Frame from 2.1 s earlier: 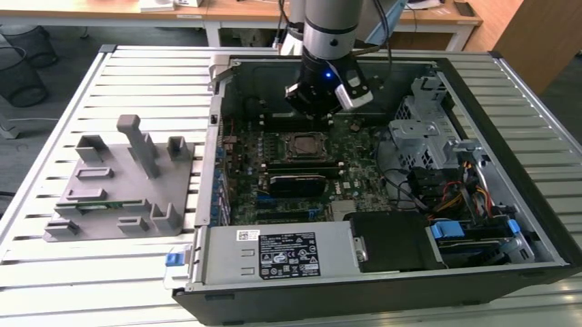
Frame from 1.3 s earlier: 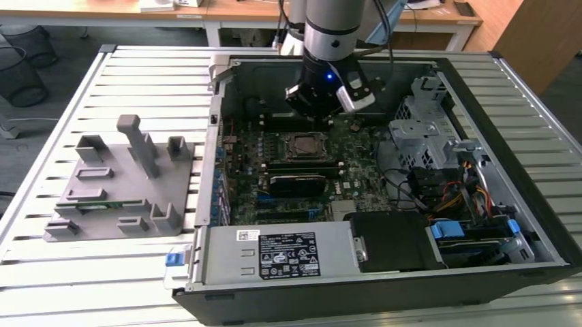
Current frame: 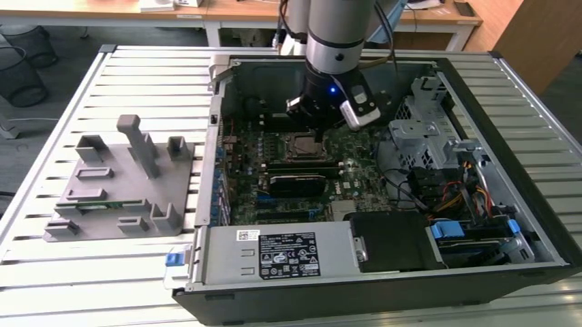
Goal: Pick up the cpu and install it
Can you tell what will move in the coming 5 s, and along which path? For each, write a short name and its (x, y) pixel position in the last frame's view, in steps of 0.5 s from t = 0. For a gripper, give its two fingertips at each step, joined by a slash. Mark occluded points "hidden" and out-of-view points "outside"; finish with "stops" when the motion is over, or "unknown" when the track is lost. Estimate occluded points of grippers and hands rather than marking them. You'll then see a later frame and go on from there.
gripper: (318, 143)/(317, 143) (318, 145)/(318, 145) (318, 146)/(317, 146) (318, 150)/(318, 150) (317, 153)/(316, 153) (309, 154)/(309, 154) (303, 155)/(303, 155) (303, 157)/(302, 157) (301, 160)/(301, 160) stops

